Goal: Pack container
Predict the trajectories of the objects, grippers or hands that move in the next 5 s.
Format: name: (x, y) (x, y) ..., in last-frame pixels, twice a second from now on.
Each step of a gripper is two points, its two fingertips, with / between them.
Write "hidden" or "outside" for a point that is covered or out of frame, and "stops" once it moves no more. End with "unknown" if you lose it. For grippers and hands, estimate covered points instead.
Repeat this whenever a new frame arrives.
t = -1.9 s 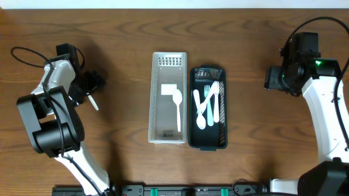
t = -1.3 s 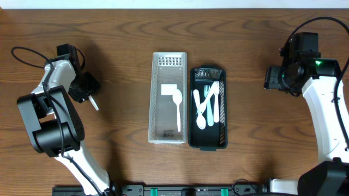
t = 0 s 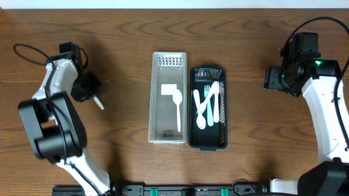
white plastic spoon: (90, 93) (147, 84) (154, 92) (160, 100) (164, 105) stops
left gripper: (96, 94)/(92, 98) (153, 84)/(151, 90) (130, 85)/(121, 97) (108, 85)/(91, 103) (83, 89)/(60, 110) (82, 100)/(59, 119) (86, 105)/(63, 125) (86, 105)/(64, 124) (83, 107)/(66, 122) (79, 111)/(71, 119) (79, 115)/(75, 118)

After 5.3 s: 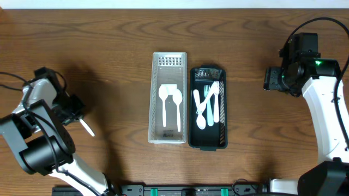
white plastic spoon: (80, 119) (116, 114) (151, 108) (168, 107) stops
white plastic spoon: hidden hidden (59, 130) (59, 130) (59, 130) (59, 130) (59, 130) (59, 130) (63, 128) (63, 127) (106, 108)
left gripper: (82, 117)/(78, 120) (118, 112)/(113, 114) (155, 107)/(149, 107) (153, 94)/(150, 103) (93, 97)/(80, 113) (64, 106)/(42, 123) (68, 112)/(46, 128) (72, 118)/(50, 132) (64, 125)/(59, 128) (64, 125)/(61, 128) (108, 103)/(106, 109)

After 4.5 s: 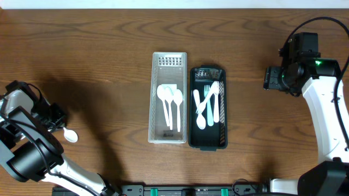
white plastic spoon: (63, 127) (106, 108) (146, 94) (165, 105) (166, 113) stops
left gripper: (64, 125)/(61, 128) (108, 103)/(106, 109) (150, 90)/(147, 95) (169, 102)/(161, 100) (156, 82)/(148, 87) (123, 50)/(123, 67) (115, 88)/(118, 98) (107, 126)/(112, 130) (108, 131)/(113, 134) (109, 134)/(113, 137) (109, 134)/(113, 137)
right gripper: (267, 69)/(265, 87) (267, 69)/(265, 87) (267, 69)/(265, 87) (266, 67)/(263, 85) (257, 53)/(255, 70) (248, 42)/(246, 59) (251, 90)/(249, 106) (254, 138)/(253, 152) (254, 141)/(254, 158) (255, 141)/(261, 155) (253, 118)/(283, 117)

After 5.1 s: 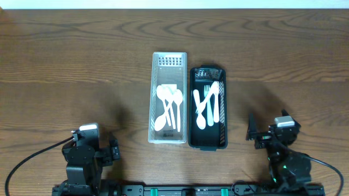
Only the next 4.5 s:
left gripper: (109, 134)/(113, 137) (109, 134)/(113, 137) (109, 134)/(113, 137) (104, 135)/(111, 137) (83, 115)/(116, 114) (94, 111)/(126, 113) (100, 109)/(130, 112) (96, 111)/(126, 109) stops

